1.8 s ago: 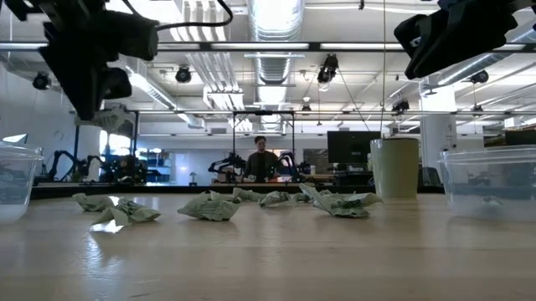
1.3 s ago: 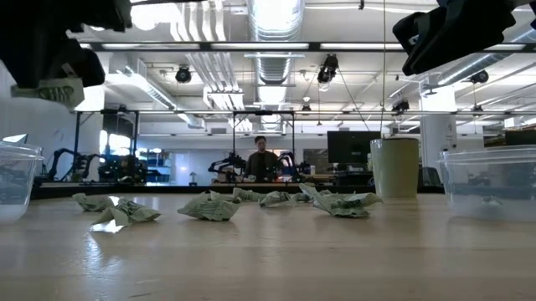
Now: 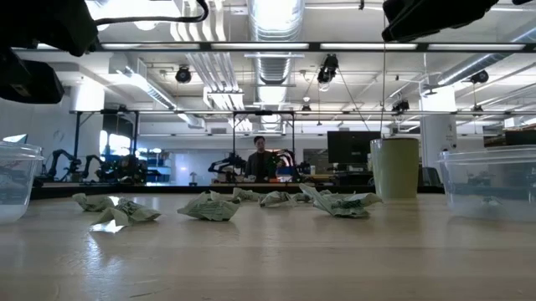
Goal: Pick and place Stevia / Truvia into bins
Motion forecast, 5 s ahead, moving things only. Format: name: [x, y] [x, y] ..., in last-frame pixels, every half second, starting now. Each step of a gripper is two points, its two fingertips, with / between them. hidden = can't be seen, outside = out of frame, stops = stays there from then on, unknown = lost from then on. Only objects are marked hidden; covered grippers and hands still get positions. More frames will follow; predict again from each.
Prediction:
crumpled green sweetener packet: [337, 199] [337, 199] [337, 199] [337, 199] [337, 199] [337, 199] [337, 199] [337, 199] [338, 193] [350, 150] [410, 103]
robot's left gripper: outside [10, 109]/outside [146, 86]/[142, 91] [154, 78]/[153, 85] stops
robot's right gripper: [390, 37]/[385, 39] [383, 27]/[378, 29] [351, 80]/[348, 80] [336, 138]/[335, 137] [338, 175]/[337, 174] [339, 184]/[335, 181] [341, 205]/[337, 201] [340, 204]/[338, 202] [337, 195]/[337, 194] [352, 153]/[351, 153] [415, 99]/[413, 100]

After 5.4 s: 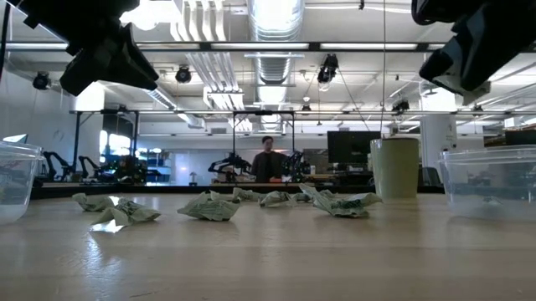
crumpled green sweetener packet: [462, 88] [492, 122] [500, 192] [502, 206] stops
robot's left gripper: [156, 76]/[155, 83] [156, 75]/[155, 82] [156, 75]/[155, 82] [158, 87]/[156, 93] [152, 117]/[145, 121] [197, 127]/[192, 129] [214, 168]/[213, 170] [223, 188]/[222, 190] [219, 196]/[217, 198] stops
robot's right gripper: [466, 92]/[464, 94] [495, 128]/[492, 130] [500, 134]/[489, 140] [486, 121]/[472, 128] [454, 86]/[442, 92] [429, 76]/[420, 80] [413, 80]/[406, 83] stops

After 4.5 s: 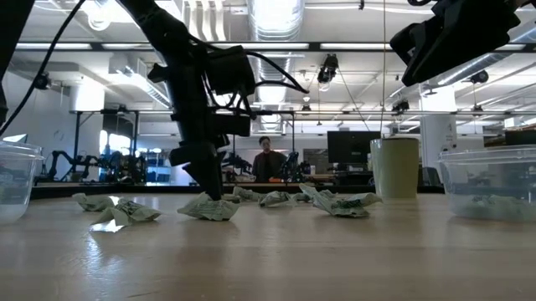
crumpled green sweetener packet: [222, 199] [222, 199] [221, 196] [215, 195] [216, 198] [216, 198] [216, 198] [215, 198] [214, 198] [207, 181] [178, 140]
robot's left gripper: [219, 196]/[217, 199] [218, 197]/[218, 197] [216, 193]/[216, 193] [213, 167]/[213, 167] [209, 179]/[207, 182] [215, 182]/[210, 189] [214, 196]/[207, 203] [211, 199]/[208, 202] [210, 200]/[210, 201] [207, 185]/[207, 185] [178, 145]/[178, 145]

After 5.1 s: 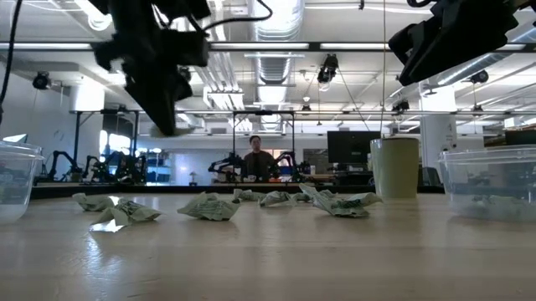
crumpled green sweetener packet: [172, 131] [112, 89] [35, 71] [5, 81] hidden hidden [1, 197] stops
robot's left gripper: [170, 134]/[170, 134] [109, 95]/[109, 95] [23, 75]/[23, 75] outside outside outside [38, 91]/[22, 77] [148, 60]/[148, 61] [144, 77]/[145, 82] [144, 70]/[146, 76] [144, 68]/[146, 75]
robot's right gripper: [411, 81]/[404, 84] [408, 78]/[401, 80] [404, 71]/[397, 74] [397, 60]/[390, 63] [397, 60]/[389, 63] [396, 59]/[388, 60] [390, 63]/[382, 63] [343, 92]/[341, 92] [319, 116]/[320, 118] [306, 173]/[312, 173] [303, 187]/[312, 185]

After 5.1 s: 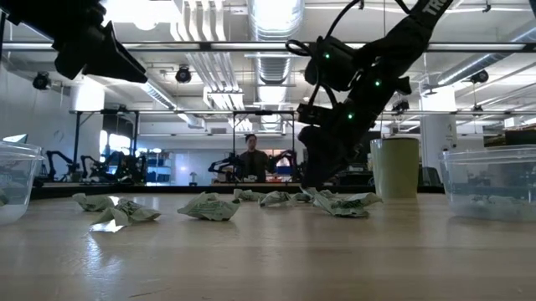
crumpled green sweetener packet: [317, 195] [317, 194] [321, 189] [325, 183] [332, 171] [355, 140] [423, 84] [473, 89] [490, 126] [490, 154] [491, 182]
robot's left gripper: [144, 69]/[145, 76] [143, 70]/[145, 77] [143, 70]/[145, 77] [143, 70]/[145, 77] [143, 70]/[145, 77] [144, 70]/[145, 77] [145, 67]/[147, 74] [146, 66]/[149, 72] [147, 65]/[149, 72] [147, 65]/[150, 71] [149, 99]/[143, 102]
robot's right gripper: [304, 188]/[314, 186] [308, 193]/[319, 191] [318, 197]/[325, 196] [321, 197]/[322, 196] [317, 176]/[317, 176] [343, 150]/[343, 150] [410, 86]/[410, 86] [467, 106]/[467, 106] [477, 130]/[477, 130] [486, 128]/[473, 134] [427, 71]/[418, 75]

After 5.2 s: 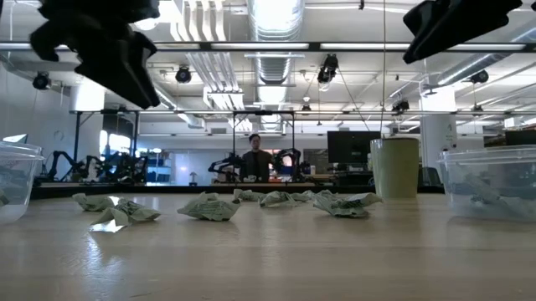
crumpled green sweetener packet: [209, 197] [209, 197] [209, 197] [209, 197] [209, 197] [208, 197] [202, 186] [191, 161] [171, 111] [112, 77] [44, 72]
robot's left gripper: [158, 103]/[151, 105] [192, 124]/[189, 125] [211, 162]/[211, 164] [212, 182]/[213, 185] [205, 194]/[205, 197] [202, 197]/[202, 199] [200, 197]/[200, 197] [187, 163]/[187, 163] [168, 106]/[168, 106] [109, 76]/[108, 75] [23, 69]/[21, 67]
robot's right gripper: [415, 59]/[407, 61] [413, 58]/[407, 60] [416, 64]/[409, 66] [418, 68]/[411, 70] [417, 69]/[411, 71] [417, 69]/[411, 70] [417, 69]/[411, 70] [417, 70]/[411, 71] [415, 67]/[410, 68] [413, 65]/[408, 66] [411, 63]/[406, 64]

